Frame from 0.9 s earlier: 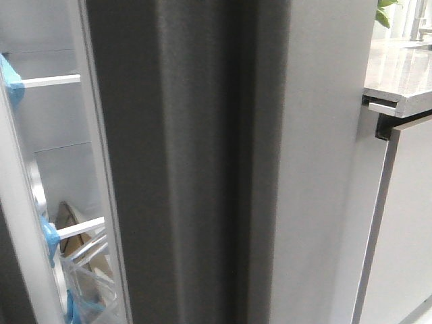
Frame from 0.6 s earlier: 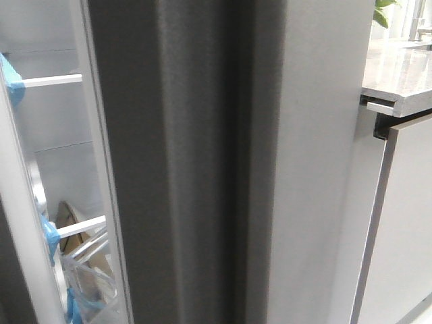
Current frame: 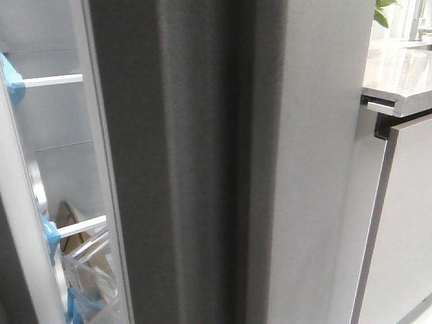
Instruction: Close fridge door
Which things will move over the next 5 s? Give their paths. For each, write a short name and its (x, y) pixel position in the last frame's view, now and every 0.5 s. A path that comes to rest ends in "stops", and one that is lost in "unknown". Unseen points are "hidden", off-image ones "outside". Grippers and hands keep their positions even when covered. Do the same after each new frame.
gray fridge door: (224, 157) (224, 157) (224, 157) (224, 157) (224, 157) (224, 157) (219, 157) (196, 155) (180, 154) (175, 155) (172, 155)

